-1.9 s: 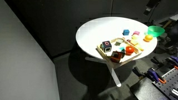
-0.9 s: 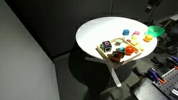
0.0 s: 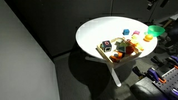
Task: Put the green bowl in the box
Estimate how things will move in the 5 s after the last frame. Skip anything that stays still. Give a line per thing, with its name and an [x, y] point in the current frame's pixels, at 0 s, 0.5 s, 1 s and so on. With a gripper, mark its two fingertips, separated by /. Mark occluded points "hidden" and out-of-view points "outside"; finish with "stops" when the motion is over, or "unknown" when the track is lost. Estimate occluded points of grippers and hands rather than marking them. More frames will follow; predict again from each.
gripper: [162, 8]/[149, 10] [163, 14]/[150, 15] [163, 16]/[152, 18] [162, 17]/[152, 18] [162, 17]/[152, 18] [163, 17]/[153, 18] [166, 16]/[155, 17] [166, 16]/[156, 18] [167, 19]/[157, 21] [165, 23]/[155, 24] [161, 26]/[152, 27]

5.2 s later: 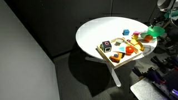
green plastic bowl: [156, 31] [156, 31] [156, 31] [156, 31] [156, 31] [157, 31] [158, 32] [158, 30] [156, 29] [155, 28] [155, 26]
gripper: [161, 27]/[152, 28] [161, 26]/[152, 28] [159, 28]/[150, 30] [155, 31]/[147, 32] [153, 34]/[147, 35] [151, 34]/[149, 35] [151, 33]/[151, 33] [151, 31]/[150, 31] [149, 30]/[149, 30] [149, 31]/[149, 31] [150, 30]/[150, 30]

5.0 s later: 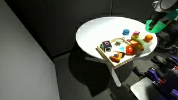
green plastic bowl: [155, 26] [155, 26] [153, 26] [148, 27] [143, 29] [138, 31] [134, 32] [131, 34] [129, 36] [128, 38] [128, 39]
gripper: [150, 30]/[150, 30] [150, 30]/[150, 30] [150, 30]/[150, 30] [144, 31]/[144, 31] [139, 32]/[139, 32] [136, 34]/[136, 35] [133, 38]/[133, 39] [129, 40]/[129, 40] [128, 41]/[128, 41] [128, 42]/[128, 43] [128, 42]/[128, 45]

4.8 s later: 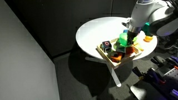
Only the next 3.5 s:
gripper: [128, 43]/[128, 44] [128, 40]/[128, 46] [126, 37]/[126, 45] [127, 33]/[125, 40] [135, 30]/[130, 37] [143, 30]/[137, 36] [153, 27]/[147, 32] [160, 21]/[153, 26]

